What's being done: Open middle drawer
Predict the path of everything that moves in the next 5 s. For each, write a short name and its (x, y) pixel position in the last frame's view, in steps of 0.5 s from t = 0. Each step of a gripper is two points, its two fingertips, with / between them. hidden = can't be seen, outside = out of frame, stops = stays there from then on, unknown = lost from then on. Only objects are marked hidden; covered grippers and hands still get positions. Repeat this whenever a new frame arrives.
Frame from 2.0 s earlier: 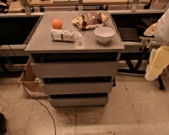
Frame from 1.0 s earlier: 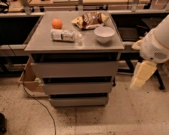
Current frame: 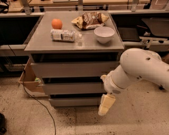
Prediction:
robot gripper: (102, 78)/(101, 114) (98, 82)/(96, 116) (93, 85)/(89, 117) (89, 86)/(84, 115) (87, 85)/(83, 110) (88, 86)/(83, 110) (89, 85)/(83, 108) (91, 83)/(85, 105) (94, 80)/(87, 102) (94, 80)/(87, 101) (93, 80)/(88, 98)

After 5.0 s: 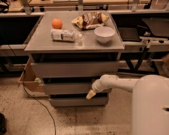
gray drawer: (77, 86) (77, 87) (77, 88) (77, 89) (77, 89) (77, 91) (77, 92) (77, 94) stops
robot gripper: (93, 80)/(88, 98) (92, 82)/(89, 94) (91, 84)/(90, 90) (91, 84)/(90, 91) (91, 85)/(89, 91) (90, 88)/(88, 94) (88, 91)/(87, 96) (88, 91)/(86, 105) (88, 92)/(86, 105) (89, 93)/(87, 106) (90, 91)/(88, 99)

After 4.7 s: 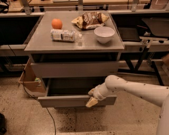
gray drawer: (77, 94) (77, 94) (77, 94) (77, 94) (77, 94) (77, 96) (77, 97) (77, 99) (77, 100) stops
robot gripper: (89, 93)/(87, 106) (90, 91)/(89, 95) (90, 88)/(90, 90) (90, 85)/(90, 87) (88, 88)/(88, 89) (86, 93)/(86, 94) (83, 97)/(83, 99) (83, 101)/(84, 103) (84, 104)/(84, 106) (87, 105)/(87, 107) (92, 100)/(92, 102)

